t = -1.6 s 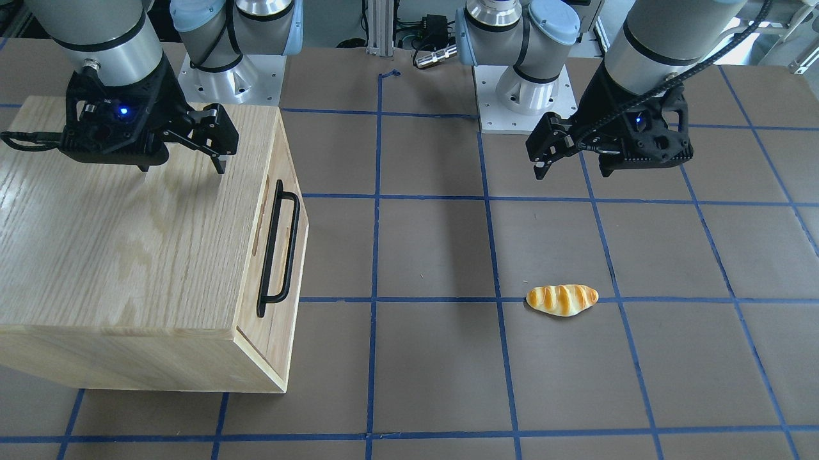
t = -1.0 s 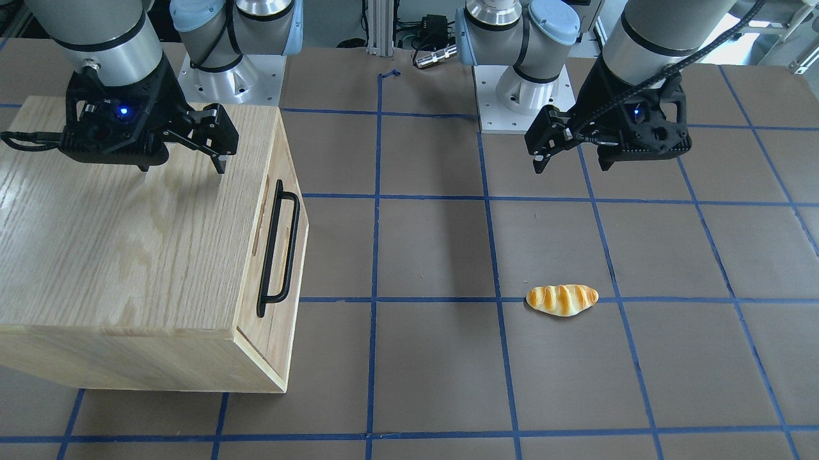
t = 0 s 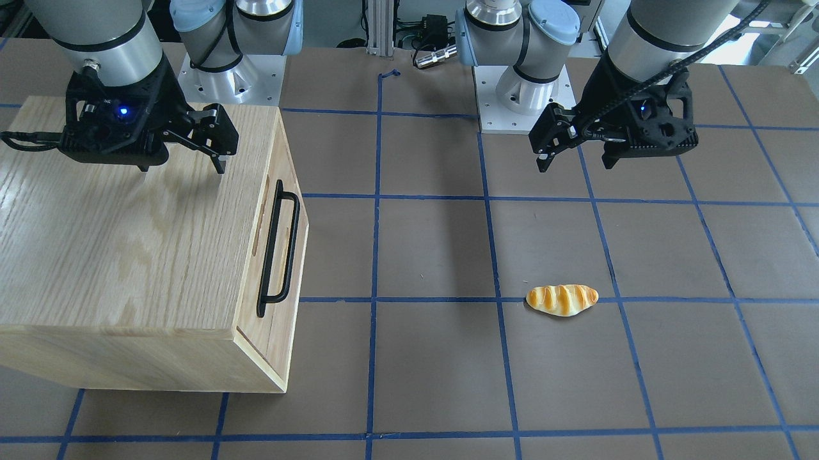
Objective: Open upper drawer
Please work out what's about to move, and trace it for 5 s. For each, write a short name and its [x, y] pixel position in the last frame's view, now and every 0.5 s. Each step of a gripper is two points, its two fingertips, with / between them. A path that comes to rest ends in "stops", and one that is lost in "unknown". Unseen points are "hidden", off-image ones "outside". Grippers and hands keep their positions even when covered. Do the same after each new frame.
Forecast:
robot's left gripper: [601, 165]/[542, 168] [596, 175]/[537, 178] [555, 199]/[494, 197] [481, 214]/[420, 208] [414, 226]/[353, 214] [369, 240]/[309, 226] [352, 246]/[293, 232] [343, 250]/[286, 238] [342, 252]/[285, 240] [342, 256]/[285, 244] [350, 261]/[293, 249]

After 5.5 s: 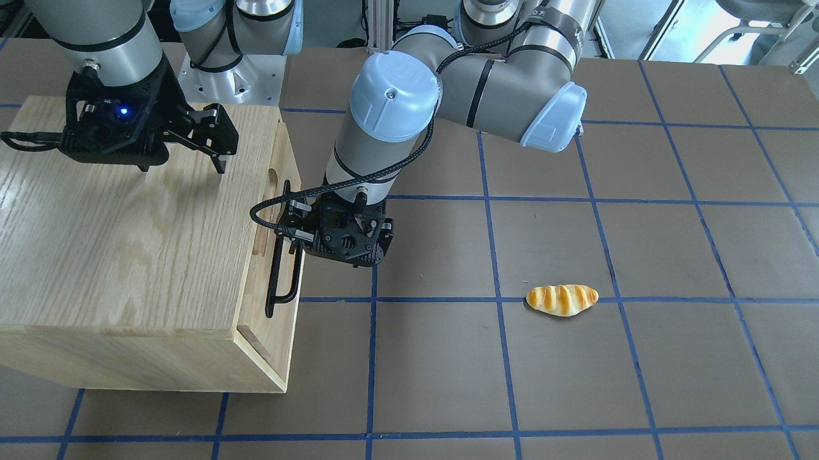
wooden upper drawer with black handle: [189, 235] [192, 236] [195, 236] [202, 237] [220, 238] [233, 238] [245, 239] [256, 239] [267, 239] [275, 240] [284, 240]
robot's left gripper: [353, 262]/[295, 250] [355, 262]/[298, 251] [360, 266]/[302, 255] [374, 275]/[315, 263] [387, 281]/[328, 269] [396, 285]/[338, 273] [410, 289]/[353, 277] [422, 291]/[364, 279] [430, 290]/[373, 279] [443, 292]/[385, 281] [449, 293]/[390, 281]

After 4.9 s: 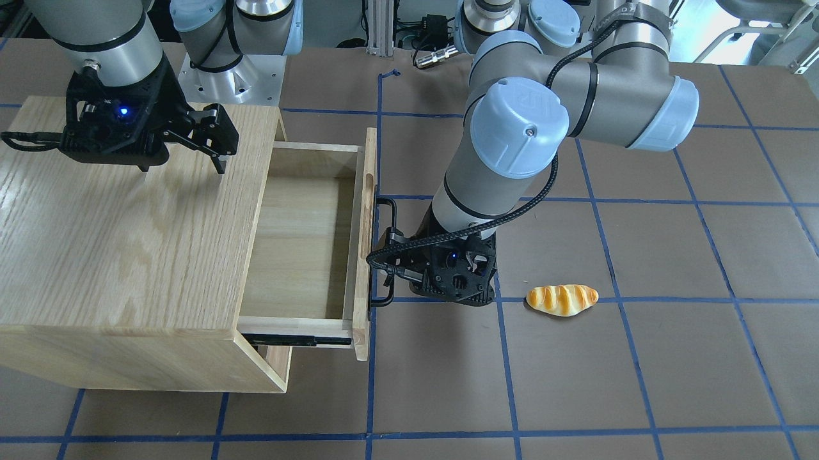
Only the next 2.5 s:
wooden upper drawer with black handle: [283, 240] [291, 240] [300, 240] stops
robot's left gripper: [448, 293]/[390, 281] [454, 295]/[395, 284] [465, 299]/[407, 287] [472, 283]/[412, 272] [524, 244]/[460, 236] [605, 196]/[540, 196]

